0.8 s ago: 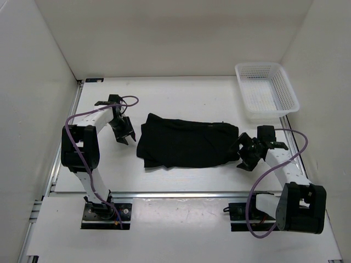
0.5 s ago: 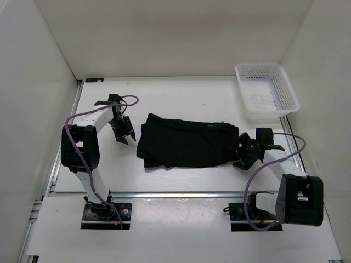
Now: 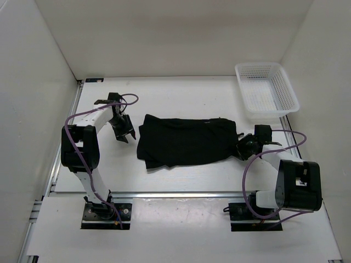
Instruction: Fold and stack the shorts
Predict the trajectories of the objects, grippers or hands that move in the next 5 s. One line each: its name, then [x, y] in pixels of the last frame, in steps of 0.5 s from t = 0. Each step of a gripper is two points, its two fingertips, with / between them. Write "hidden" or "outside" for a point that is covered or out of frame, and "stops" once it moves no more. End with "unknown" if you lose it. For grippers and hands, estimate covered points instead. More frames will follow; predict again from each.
black shorts: [185, 141] [185, 141] [184, 141] [180, 140] [167, 143] [154, 152] [149, 153] [149, 150] [150, 146] [149, 146] [144, 143]
robot's left gripper: [128, 142]/[135, 138] [129, 145]/[136, 142] [129, 148]/[136, 144] [137, 148]/[139, 147] [136, 147]/[138, 146] [133, 147]/[135, 146] [130, 149]/[132, 147] [115, 149]/[123, 144] [115, 131]/[123, 128] [135, 147]/[135, 147] [127, 135]/[127, 135]
robot's right gripper: [230, 147]/[233, 153] [233, 143]/[239, 153] [236, 143]/[236, 143] [226, 123]/[226, 123] [189, 120]/[189, 120] [148, 142]/[148, 142] [134, 137]/[134, 137] [135, 150]/[149, 137] [182, 137]/[200, 135] [168, 150]/[183, 150] [164, 148]/[166, 148]

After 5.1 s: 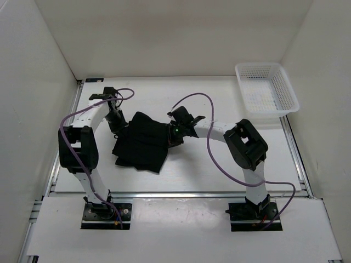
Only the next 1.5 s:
black shorts: [143, 142] [164, 132] [168, 128] [168, 128]
robot's left gripper: [127, 136]/[127, 136] [146, 129]/[149, 128] [133, 116]/[149, 111] [110, 109]/[129, 102]
robot's right gripper: [164, 147]/[164, 147] [183, 127]/[186, 127] [202, 112]/[220, 113] [239, 123]/[261, 128]

